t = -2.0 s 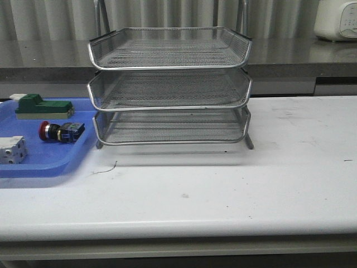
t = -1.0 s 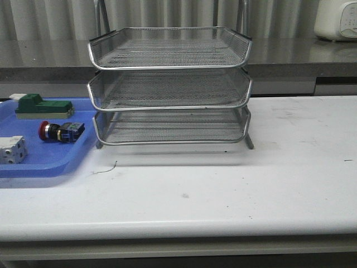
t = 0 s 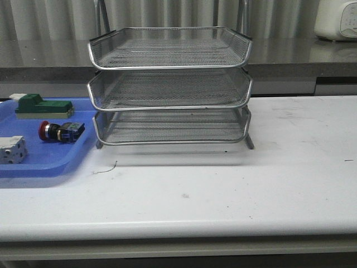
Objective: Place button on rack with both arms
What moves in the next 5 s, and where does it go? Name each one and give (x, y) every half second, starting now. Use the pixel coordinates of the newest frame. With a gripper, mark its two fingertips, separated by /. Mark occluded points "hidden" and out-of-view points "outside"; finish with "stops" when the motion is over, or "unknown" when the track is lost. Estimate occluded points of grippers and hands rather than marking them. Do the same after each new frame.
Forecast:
silver mesh tray: (170, 88) (170, 88) (170, 88) (169, 88) (169, 88) (168, 89) (166, 99) (167, 117) stops
robot's right gripper: outside outside (355, 59)/outside (259, 76)/(278, 93) (234, 82)/(246, 97) (239, 89)/(242, 93) (244, 108)/(248, 112) (264, 136)/(268, 141) (275, 102)/(294, 126) (336, 14)/(336, 14) outside

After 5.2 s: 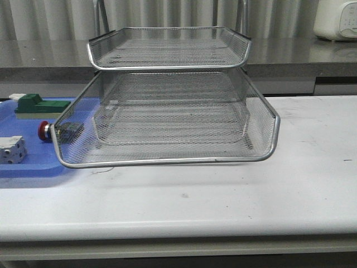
red push button switch: (61, 132) (61, 132) (61, 132) (61, 132) (61, 132) (61, 132) (61, 132) (61, 132) (60, 132) (38, 122) (13, 70)
robot's left gripper: outside outside outside outside outside outside/(16, 103) (44, 121)/(62, 134) (55, 131)/(72, 144) (61, 132)/(69, 139) (44, 129)/(52, 134) outside/(4, 68)

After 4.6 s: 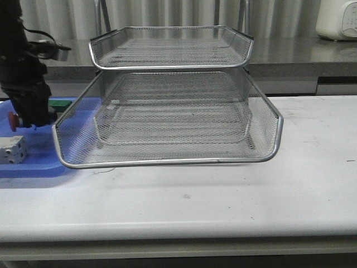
red push button switch: (32, 119) (7, 56) (72, 48) (144, 89) (160, 104) (160, 106) (154, 113) stops
robot's left gripper: (32, 120)/(41, 124) outside (67, 41)/(78, 42) (166, 93)/(178, 98) (167, 102)/(180, 107) (167, 106)/(180, 112) (157, 104)/(184, 116) (157, 84)/(169, 87) (46, 49)/(46, 49) outside outside

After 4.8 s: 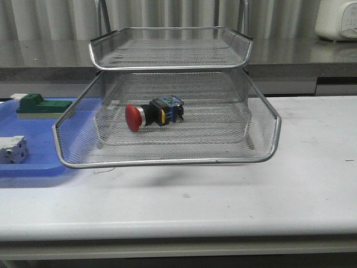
red push button switch: (154, 113) (154, 113) (154, 113) (154, 113) (154, 113) (155, 110) (158, 94) (160, 84) stops
silver mesh tray: (167, 117) (167, 117) (167, 117) (167, 117) (167, 117) (167, 114) (169, 99) (169, 89) stops
robot's right gripper: outside outside outside (196, 108)/(196, 108) (140, 218)/(140, 218) (140, 186)/(140, 186) (147, 148)/(147, 148) (159, 123)/(159, 123) (179, 90)/(179, 90) outside outside

